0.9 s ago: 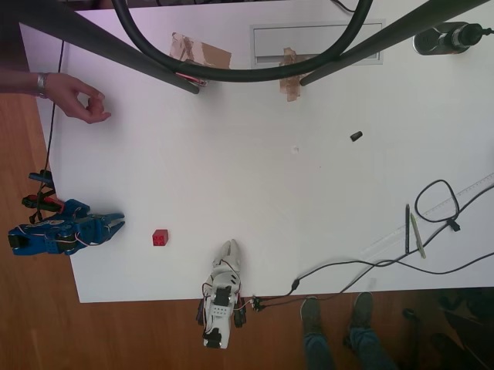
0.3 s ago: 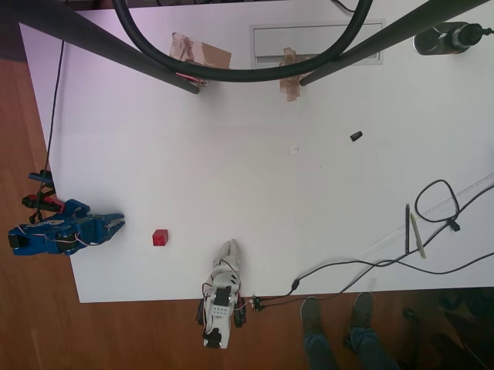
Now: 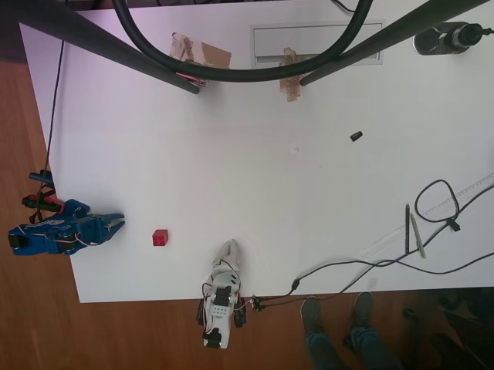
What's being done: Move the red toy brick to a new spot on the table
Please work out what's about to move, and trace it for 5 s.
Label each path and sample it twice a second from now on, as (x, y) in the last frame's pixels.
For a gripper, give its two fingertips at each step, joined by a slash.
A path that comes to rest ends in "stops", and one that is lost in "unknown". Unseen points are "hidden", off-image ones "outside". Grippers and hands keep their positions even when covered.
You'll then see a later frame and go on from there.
red toy brick: (160, 237) (160, 237) (160, 237) (160, 237) (160, 237) (160, 237) (160, 237) (160, 237) (173, 233) (187, 229) (194, 218)
left gripper: (125, 221)/(124, 216) (125, 220)/(124, 217) (125, 220)/(124, 217) (137, 230)/(136, 219) (149, 240)/(148, 222) (159, 247)/(158, 225) (159, 246)/(160, 227) (158, 244)/(161, 229) (171, 240)/(175, 225) (184, 236)/(189, 221) (190, 226)/(195, 210)

